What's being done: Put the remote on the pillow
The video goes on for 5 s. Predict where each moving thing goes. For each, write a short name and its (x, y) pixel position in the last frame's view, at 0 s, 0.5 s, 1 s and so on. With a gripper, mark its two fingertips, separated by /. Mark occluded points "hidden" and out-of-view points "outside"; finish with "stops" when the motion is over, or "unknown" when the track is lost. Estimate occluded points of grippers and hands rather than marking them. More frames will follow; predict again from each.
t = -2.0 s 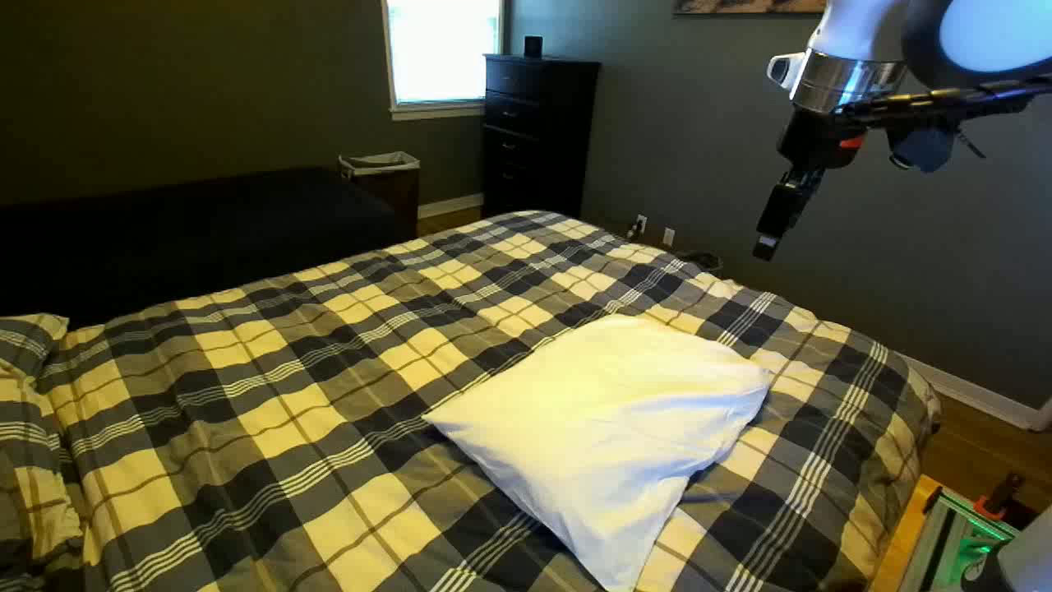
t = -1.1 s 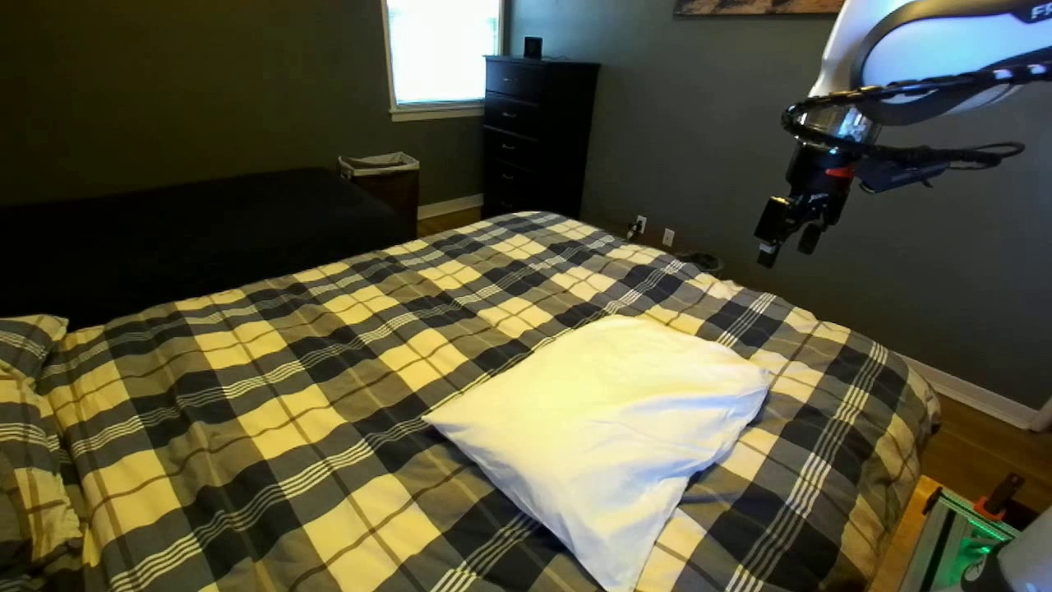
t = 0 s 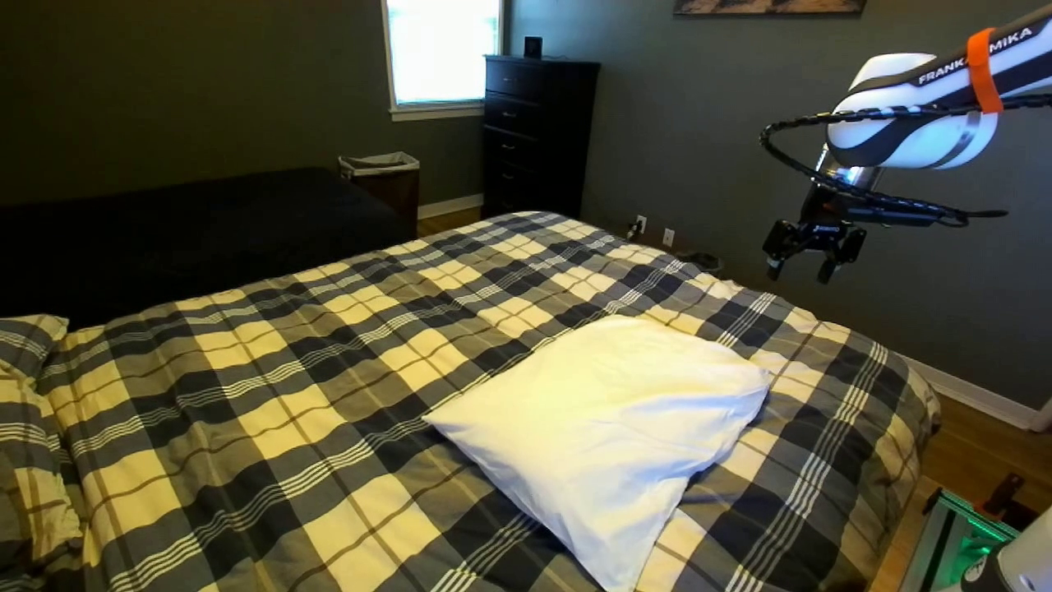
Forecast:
gripper: (821, 281)/(775, 279) (796, 285)/(749, 276) (770, 299)/(729, 290) (755, 322)/(717, 312) (747, 342)/(711, 332) (740, 351)/(706, 341) (732, 359)/(699, 347) (733, 367)/(699, 356) (732, 366)/(699, 355) (730, 367)/(706, 359) (730, 360)/(709, 352)

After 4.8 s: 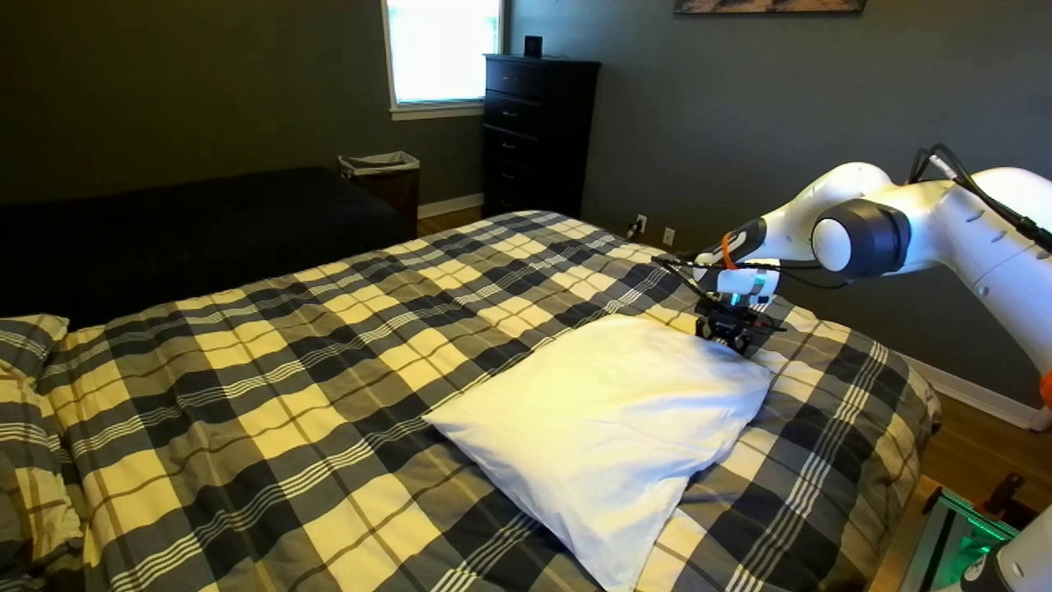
black remote control: hidden (718, 352) (727, 339) (733, 328) (734, 321) (734, 315) (731, 309) (727, 302) (713, 288) (682, 283) (660, 296)
gripper: (729, 365)/(708, 358) (736, 348)/(716, 340) (753, 327)/(731, 320) (756, 315)/(734, 309) (756, 306)/(733, 300) (757, 300)/(734, 294) (755, 294)/(732, 287) (755, 283)/(730, 277) (743, 264)/(718, 259) (709, 257)/(684, 256) (676, 272)/(653, 273)

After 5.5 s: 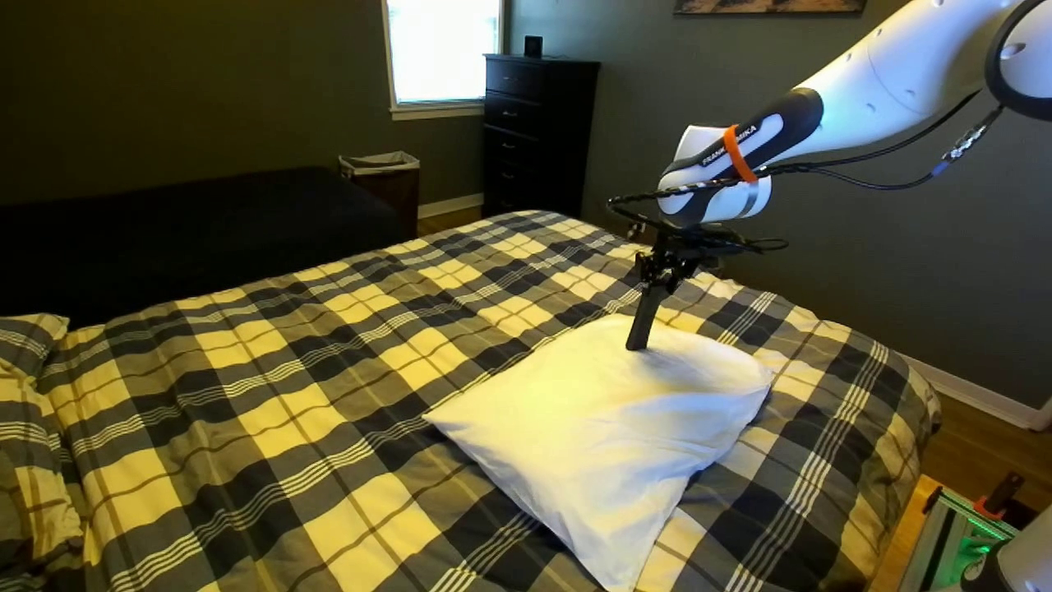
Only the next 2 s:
black remote control: (646, 314) (646, 328) (651, 339) (669, 380) (671, 383)
gripper: (669, 293)/(648, 296) (671, 309)/(651, 313) (691, 327)/(672, 335) (715, 321)/(685, 334) (716, 309)/(684, 322)

